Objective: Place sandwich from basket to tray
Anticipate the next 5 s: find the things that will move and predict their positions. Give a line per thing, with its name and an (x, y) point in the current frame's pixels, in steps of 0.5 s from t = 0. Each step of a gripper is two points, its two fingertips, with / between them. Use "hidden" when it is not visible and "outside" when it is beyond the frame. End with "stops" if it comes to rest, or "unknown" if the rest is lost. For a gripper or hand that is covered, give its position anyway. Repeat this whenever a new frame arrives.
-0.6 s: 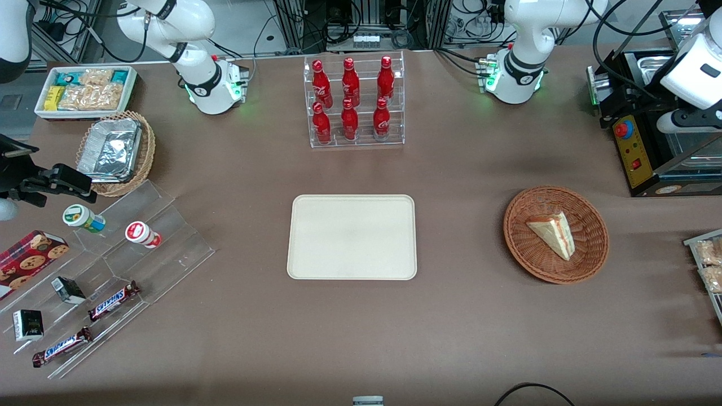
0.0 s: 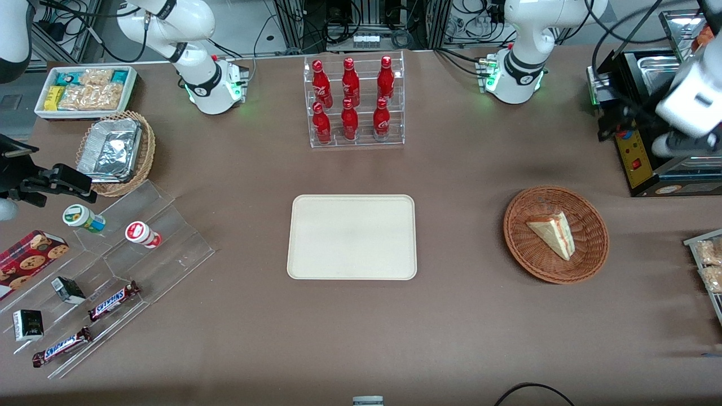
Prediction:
triangular sandwich: (554, 233) (554, 233) (554, 233) (554, 233) (554, 233) (554, 233) (554, 233) (543, 224) (495, 219) (423, 220) (397, 232)
gripper: (601, 139)/(647, 137) (595, 207)/(629, 189) (572, 242)/(593, 217) (556, 250)/(574, 226) (550, 242)/(568, 218) (549, 239)/(566, 215) (553, 230)/(558, 222) (549, 216)/(554, 210) (495, 205)/(503, 200) (415, 203)/(423, 200) (395, 220)/(403, 218)

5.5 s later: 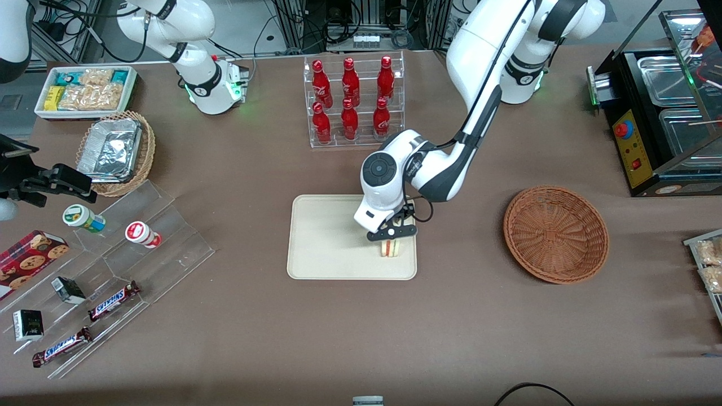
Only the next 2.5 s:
gripper: (388, 223)/(396, 222) (378, 227)/(403, 223) (416, 225)/(451, 213) (485, 199)/(525, 184) (549, 163)/(593, 152) (600, 140)/(644, 132)

